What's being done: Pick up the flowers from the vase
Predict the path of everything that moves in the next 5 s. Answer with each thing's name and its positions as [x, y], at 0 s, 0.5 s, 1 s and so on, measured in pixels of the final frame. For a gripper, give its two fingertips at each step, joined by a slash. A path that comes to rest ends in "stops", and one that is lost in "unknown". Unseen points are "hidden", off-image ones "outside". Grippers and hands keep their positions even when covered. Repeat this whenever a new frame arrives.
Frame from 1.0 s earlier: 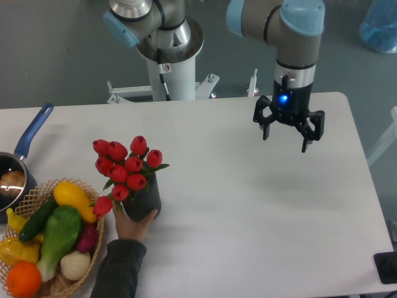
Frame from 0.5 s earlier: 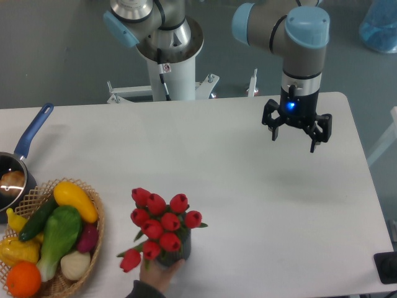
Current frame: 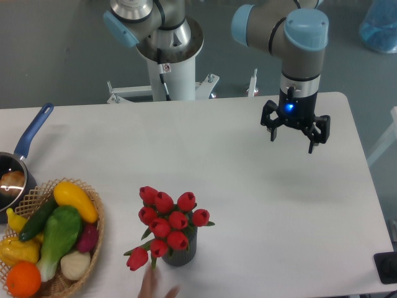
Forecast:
red tulip bouquet: [169, 225] [169, 225] [169, 225] [169, 225] [169, 225] [169, 225] [168, 226] [165, 227] [158, 229] [170, 223] [182, 208]
dark ribbed vase: [179, 240] [179, 240] [179, 240] [179, 240] [179, 240] [179, 240] [179, 240] [179, 240] [176, 237] [162, 230] [160, 230]
gripper: [309, 150]/[274, 139] [302, 156]/[268, 144] [279, 172]/[246, 157] [246, 189]/[213, 170] [216, 208]/[184, 185] [203, 220]/[171, 193] [199, 227]/[169, 198] [187, 231]/[157, 201] [165, 220]/[162, 217] [173, 211]/[170, 208] [181, 195]/[179, 192]

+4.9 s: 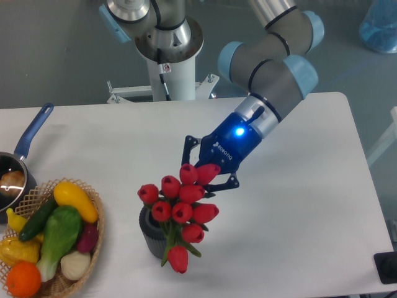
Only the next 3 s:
red tulip bouquet: [181, 210] [194, 188] [219, 161] [250, 151] [285, 172] [307, 186] [305, 195]
gripper: [181, 197]/[178, 194] [192, 179]/[189, 176] [213, 155]/[210, 152] [241, 138]/[241, 138] [273, 161]/[273, 161] [305, 174]/[305, 174] [306, 177]/[306, 177]

